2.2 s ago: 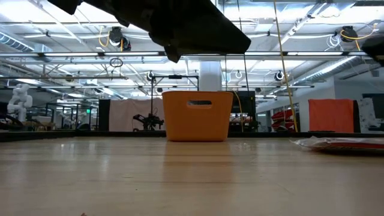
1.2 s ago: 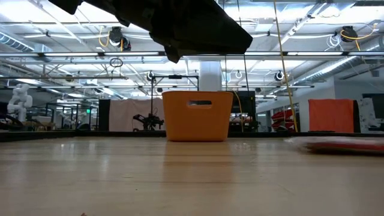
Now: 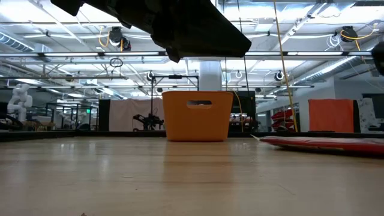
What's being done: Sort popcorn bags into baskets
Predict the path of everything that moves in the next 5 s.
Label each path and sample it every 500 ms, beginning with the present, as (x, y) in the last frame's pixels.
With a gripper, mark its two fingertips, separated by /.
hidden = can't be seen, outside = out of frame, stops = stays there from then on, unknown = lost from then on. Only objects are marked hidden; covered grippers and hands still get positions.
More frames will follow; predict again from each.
red popcorn bag: (331, 145) (330, 145) (325, 121) (305, 104) (291, 94) (271, 75) (233, 35) (245, 22) (246, 27) (249, 28) (252, 27)
robot's left gripper: (243, 50)/(246, 45) (243, 51)/(246, 46) (244, 50)/(247, 47) (256, 53)/(269, 61) (254, 102)/(258, 113) (245, 89)/(247, 94) (212, 37)/(213, 39) (222, 18)/(222, 19) (221, 23)/(221, 25) (224, 23)/(224, 25) (224, 18)/(224, 27)
robot's right gripper: outside outside/(380, 146) (360, 95)/(360, 95) (319, 63)/(319, 63) (301, 51)/(301, 51) (296, 14)/(292, 15) outside outside/(300, 17) (302, 16)/(303, 52) (264, 12)/(265, 47) (261, 21)/(261, 34)

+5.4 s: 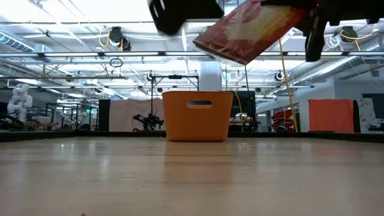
red popcorn bag: (254, 26) (254, 35) (258, 32) (261, 30) (246, 29) (220, 29) (193, 30) (186, 49) (193, 80) (191, 95) (190, 98)
robot's left gripper: outside/(222, 15) outside outside (236, 10)/outside (253, 25)/(262, 7) (238, 1)/outside (188, 17)/(189, 16) (188, 52)/(188, 52) (192, 78)/(192, 78) (188, 96)/(188, 96) (189, 96)/(189, 96)
robot's right gripper: (261, 5)/(261, 12) (262, 13)/(262, 14) outside outside outside outside (268, 10)/(271, 17) (273, 42)/(272, 47) (274, 60)/(273, 64) stops

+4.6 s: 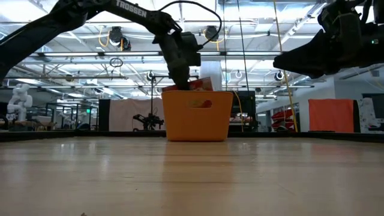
orange plastic basket: (197, 116) (197, 116) (197, 116) (197, 116) (197, 116) (197, 116) (200, 114) (206, 111) (211, 107) (211, 107) (211, 114)
robot's left gripper: (188, 97)/(188, 96) (189, 96)/(189, 96) (196, 94)/(197, 94) (207, 104)/(207, 104) (203, 117)/(203, 118) (201, 94)/(201, 94) (200, 99)/(200, 99) (217, 87)/(217, 88) (185, 35)/(184, 34) (176, 86)/(176, 86) (177, 106)/(177, 106)
robot's right gripper: (274, 61)/(273, 65) (274, 63)/(274, 67) (275, 65)/(274, 69) (275, 66)/(274, 70) (275, 67)/(274, 70) (276, 71)/(275, 75) (302, 70)/(292, 82) outside/(363, 67) (297, 45)/(287, 58) (242, 93)/(241, 96) (220, 104)/(222, 105)

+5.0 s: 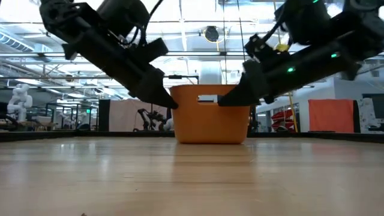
orange plastic basket: (211, 114) (207, 115) (205, 116) stops
robot's left gripper: (177, 106)/(177, 106) (180, 108)/(180, 108) (188, 97)/(188, 97) (188, 100)/(188, 100) (189, 99)/(189, 99) (186, 78)/(186, 78) (177, 78)/(177, 77) (173, 80)/(173, 80) (180, 85)/(180, 85) (183, 88)/(183, 87) (182, 84)/(181, 84)
robot's right gripper: (220, 104)/(222, 105) (216, 111)/(216, 111) (213, 106)/(214, 106) (235, 112)/(235, 111) (234, 108)/(234, 107) (272, 80)/(272, 80) outside outside outside outside/(368, 129) outside

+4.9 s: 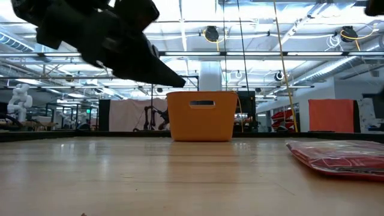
red popcorn bag: (349, 157) (349, 157) (346, 155) (343, 153) (340, 150) (339, 150) (339, 150) (339, 150) (333, 145) (317, 132) (316, 125)
robot's left gripper: (184, 84)/(183, 84) (197, 86)/(197, 86) (200, 94)/(200, 94) (202, 97)/(202, 97) (203, 99)/(203, 99) (196, 108)/(196, 107) (197, 108)/(197, 108) (196, 108)/(196, 107) (198, 109)/(198, 109) (203, 103)/(204, 103) (208, 97)/(213, 86)
robot's right gripper: outside/(380, 94) outside outside (325, 154)/(331, 160) (276, 127)/(276, 127) (352, 112)/(345, 120) outside/(380, 125) outside/(372, 142) outside/(379, 149) (334, 93)/(334, 93) (326, 89)/(326, 89)

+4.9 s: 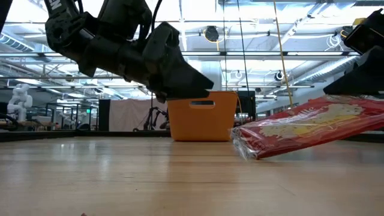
red popcorn bag: (316, 125) (318, 125) (327, 123) (322, 117) (289, 111) (257, 106) (230, 102) (230, 102) (231, 90) (233, 69) (235, 48)
robot's left gripper: (208, 94)/(212, 86) (233, 128)/(240, 118) (265, 138)/(265, 134) (267, 110)/(267, 110) (217, 75)/(217, 75) (192, 83)/(192, 84) (191, 81)/(191, 82) (194, 78)/(193, 79) (196, 75)/(198, 76) (187, 43)/(193, 36) (162, 35)/(165, 27)
robot's right gripper: (328, 89)/(328, 89) (327, 90)/(327, 90) (324, 90)/(324, 90) (312, 48)/(308, 55) outside/(280, 12) (241, 27)/(242, 36) (237, 85)/(235, 90) (241, 93)/(241, 94) (244, 95)/(244, 96) (253, 97)/(252, 97) (252, 52)/(252, 53)

